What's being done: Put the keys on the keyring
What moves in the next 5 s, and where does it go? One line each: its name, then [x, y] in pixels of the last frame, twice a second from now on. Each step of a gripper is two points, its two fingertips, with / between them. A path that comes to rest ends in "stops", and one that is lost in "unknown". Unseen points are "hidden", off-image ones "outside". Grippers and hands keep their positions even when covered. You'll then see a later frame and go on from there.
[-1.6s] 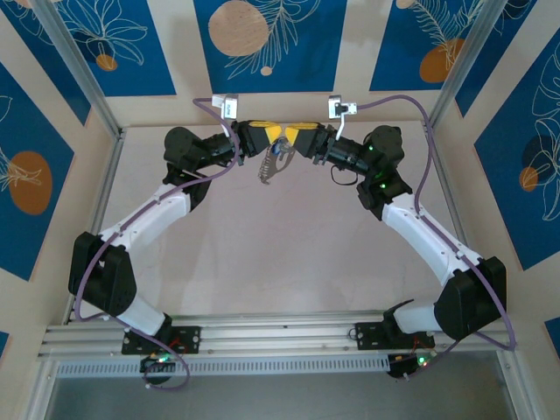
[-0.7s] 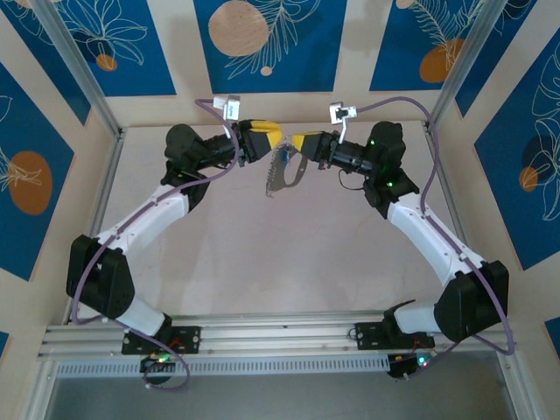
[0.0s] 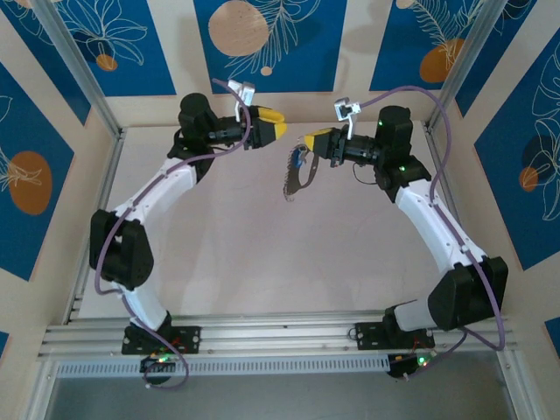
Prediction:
metal keyring holder: [300, 171] [304, 166] [301, 166] [292, 167] [290, 161] [290, 159] [290, 157] [290, 160] stops
key with blue tag: [303, 151] [304, 149] [299, 149] [290, 150] [288, 148] [287, 146] [286, 144] [287, 144] [289, 145] [293, 145] [296, 145]
robot's left gripper: [283, 118]/[285, 126] [281, 114]/[283, 118] [281, 128]/[283, 132] [281, 130]/[282, 135] [282, 123]/[281, 128] [282, 123]/[281, 128] [286, 130]/[285, 133] [289, 135]/[288, 136] [291, 134]/[291, 134] [295, 135]/[295, 135] [296, 135]/[296, 135]
robot's right gripper: [306, 138]/[306, 137] [311, 134]/[312, 134] [302, 134]/[302, 134] [293, 137]/[294, 137] [292, 136]/[292, 136] [292, 134]/[292, 133] [291, 133]/[291, 133] [289, 133]/[289, 132] [291, 133]/[294, 130] [315, 145]/[323, 142] [305, 157]/[316, 151]

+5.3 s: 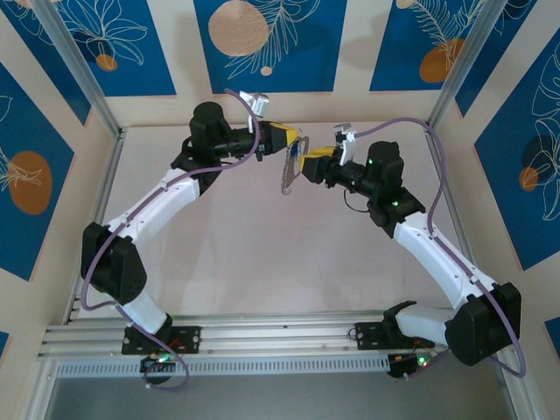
robot's left gripper: [297, 133]/[297, 133] [298, 133]/[298, 133] [298, 134]/[298, 134] [298, 135]/[298, 135] [296, 131]/[296, 131] [292, 129]/[293, 129] [291, 124]/[291, 124] [291, 124]/[291, 124] [291, 123]/[291, 124] [276, 118]/[283, 127] [276, 123]/[282, 135]
robot's right gripper: [299, 158]/[310, 152] [295, 154]/[306, 148] [296, 150]/[298, 149] [290, 155]/[291, 155] [299, 154]/[305, 151] [311, 128]/[316, 125] [299, 120]/[302, 118] [294, 122]/[295, 120] [294, 122]/[294, 121] [296, 125]/[296, 125] [295, 135]/[295, 134]

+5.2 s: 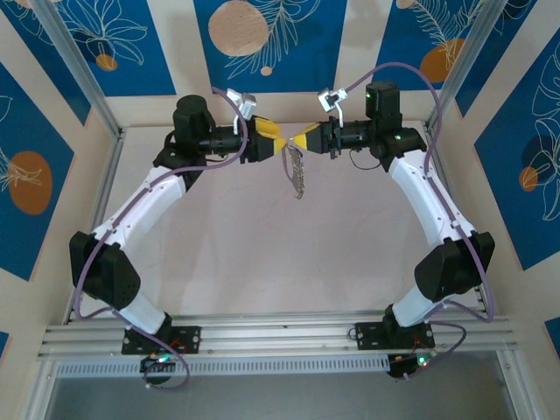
metal keyring holder: [294, 171] [291, 173] [290, 174] [293, 172] [294, 167] [296, 161] [295, 159] [295, 158] [291, 155] [286, 152] [289, 148]
robot's left gripper: [280, 130]/[284, 141] [283, 136]/[286, 145] [289, 140]/[290, 147] [292, 145]/[292, 145] [295, 139]/[295, 139] [296, 134]/[296, 134] stops
robot's right gripper: [295, 139]/[295, 139] [293, 143]/[293, 143] [292, 144]/[292, 144] [293, 143]/[293, 143] [310, 143]/[313, 138] [306, 153]/[313, 148] [303, 147]/[310, 141] [297, 152]/[299, 149] [296, 153]/[297, 153] [289, 155]/[289, 154] [285, 156]/[285, 155]

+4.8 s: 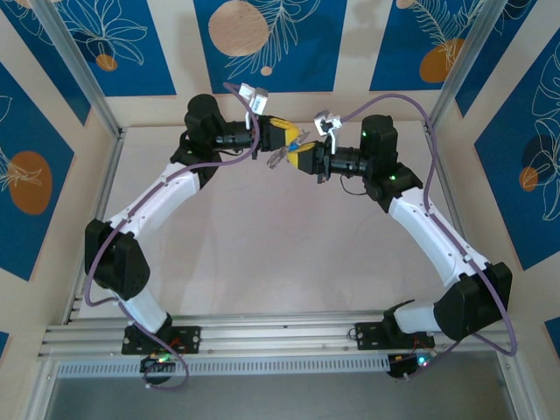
metal keyring holder: [287, 150] [292, 144] [297, 167] [296, 162] [296, 161] [296, 159] [296, 158] [298, 160] [300, 166] [299, 172] [297, 174]
key with blue tag: [295, 143] [292, 144] [301, 146] [301, 146] [301, 144] [301, 143] [301, 142] [302, 143] [303, 149] [302, 155] [301, 157]
robot's left gripper: [299, 132]/[299, 132] [299, 133]/[299, 133] [300, 133]/[300, 133] [300, 133]/[300, 133] [299, 130]/[299, 130] [299, 129]/[299, 129] [300, 128]/[300, 128] [299, 130]/[300, 140] [292, 130]/[294, 143] stops
robot's right gripper: [288, 155]/[288, 155] [285, 157]/[285, 156] [303, 159]/[309, 153] [315, 141]/[320, 135] [311, 129]/[314, 124] [304, 129]/[307, 126] [303, 129]/[303, 128] [305, 128]/[306, 128] [304, 137]/[304, 137] [302, 144]/[302, 144] [300, 145]/[301, 145]

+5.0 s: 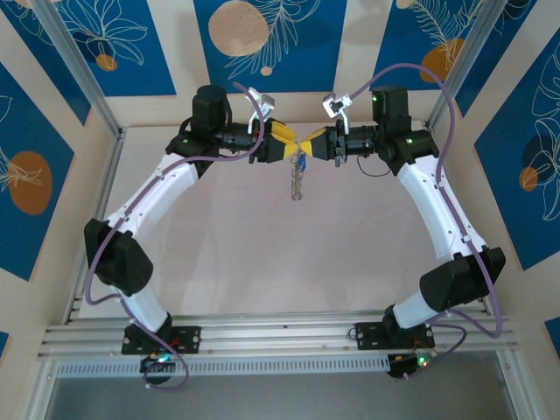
metal keyring holder: [297, 174] [297, 171] [299, 163] [302, 158] [302, 160] [298, 161] [289, 155] [289, 153] [295, 153] [299, 151] [293, 147]
key with blue tag: [301, 157] [301, 155] [304, 147] [306, 141] [307, 138] [306, 138] [302, 141] [302, 142] [303, 141] [303, 139] [300, 134]
robot's left gripper: [295, 138]/[296, 147] [299, 144]/[299, 144] [302, 138]/[302, 138] [302, 127]/[301, 127] [303, 130]/[303, 130] [304, 130]/[304, 130] [304, 130]/[304, 130] [303, 130]/[303, 130] [302, 129]/[302, 129] [301, 124]/[301, 124] [294, 115]/[294, 115]
robot's right gripper: [300, 145]/[301, 145] [300, 143]/[301, 143] [318, 142]/[322, 135] [317, 146]/[320, 138] [306, 150]/[307, 142] [305, 149]/[305, 149] [300, 155]/[300, 155] [296, 159]/[296, 158] [290, 157]/[290, 157] [303, 165]/[306, 159] [324, 139]/[329, 134]

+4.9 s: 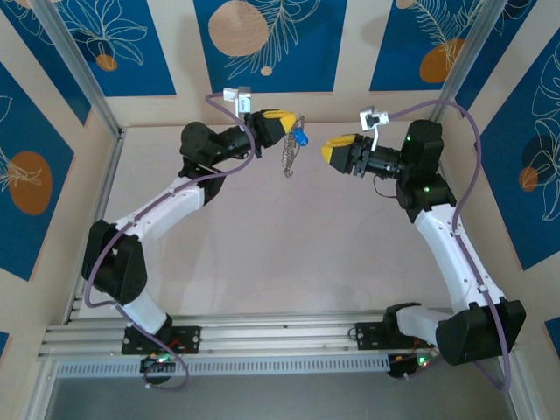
metal keyring holder: [292, 147] [294, 149] [292, 148] [293, 149] [293, 148] [301, 162] [304, 173] [301, 175] stops
key with blue tag: [299, 134] [302, 133] [303, 132] [303, 133] [304, 134] [304, 145] [304, 157] [304, 160] stops
robot's left gripper: [294, 117]/[295, 117] [296, 114]/[296, 114] [298, 115]/[298, 115] [298, 115]/[298, 115] [292, 110]/[295, 118] [282, 113]/[288, 126] [292, 131]/[294, 141] [295, 137]/[297, 147] [292, 136]/[295, 149] [291, 136]/[293, 150] [300, 140]/[301, 151]
robot's right gripper: [322, 148]/[327, 143] [312, 120]/[316, 116] [303, 116]/[307, 113] [301, 116]/[301, 116] [304, 116]/[305, 116] [307, 131]/[308, 130] [305, 145]/[305, 144] stops

